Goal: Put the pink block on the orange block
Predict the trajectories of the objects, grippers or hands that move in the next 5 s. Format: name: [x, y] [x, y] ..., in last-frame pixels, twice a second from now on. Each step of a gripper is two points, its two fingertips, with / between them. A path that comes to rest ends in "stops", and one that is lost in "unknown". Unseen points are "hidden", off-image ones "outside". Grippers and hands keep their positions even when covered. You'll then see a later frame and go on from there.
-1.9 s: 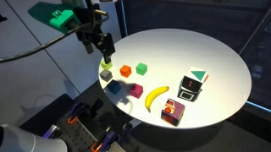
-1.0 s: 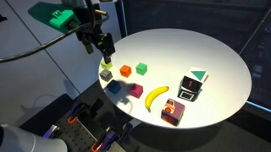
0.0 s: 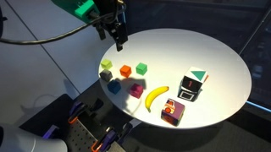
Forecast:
gripper: [119, 51]/[104, 40] [140, 48]/[125, 38] [151, 65]/[137, 55] [157, 71]/[143, 62] [158, 71]/[144, 62] [158, 71]/[144, 63] [160, 72]/[147, 64] [159, 77]/[146, 69] [155, 80]/[141, 74] [148, 81]/[134, 77] [145, 85]/[131, 80]

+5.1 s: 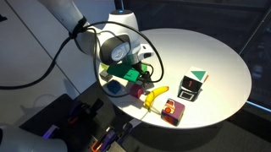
pink block: [136, 90] [136, 90] [136, 90] [136, 90] [136, 90] [137, 91] [137, 91] [136, 89] [133, 83] [127, 79] [121, 78]
gripper: [145, 86]/[130, 81] [144, 88]/[130, 82] [144, 89]/[130, 83] [145, 89]/[131, 83] [145, 92]/[131, 86] [143, 94]/[133, 89] [142, 93]/[135, 90] [140, 92]/[133, 88] [138, 85]/[131, 82] [132, 80]/[124, 78] [126, 80]/[118, 78]

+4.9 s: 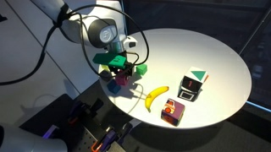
pink block: [122, 79] [120, 75] [122, 71] [122, 69] [122, 66] [122, 64] stops
gripper: [127, 80]/[119, 78] [125, 77]/[117, 75] [127, 72]/[120, 71] [128, 70]/[121, 68] [126, 68]/[119, 67] [127, 66]/[121, 64] [128, 66]/[122, 64] [129, 66]/[122, 64] [131, 66]/[120, 62] [130, 63]/[119, 59] [128, 63]/[116, 59]

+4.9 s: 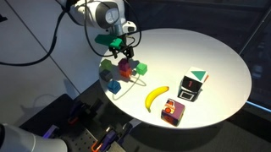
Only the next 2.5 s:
gripper: [128, 63]/[117, 59] [125, 70]/[113, 65] [122, 72]/[108, 67] [119, 67]/[104, 61] [117, 63]/[101, 57] [117, 64]/[101, 58]

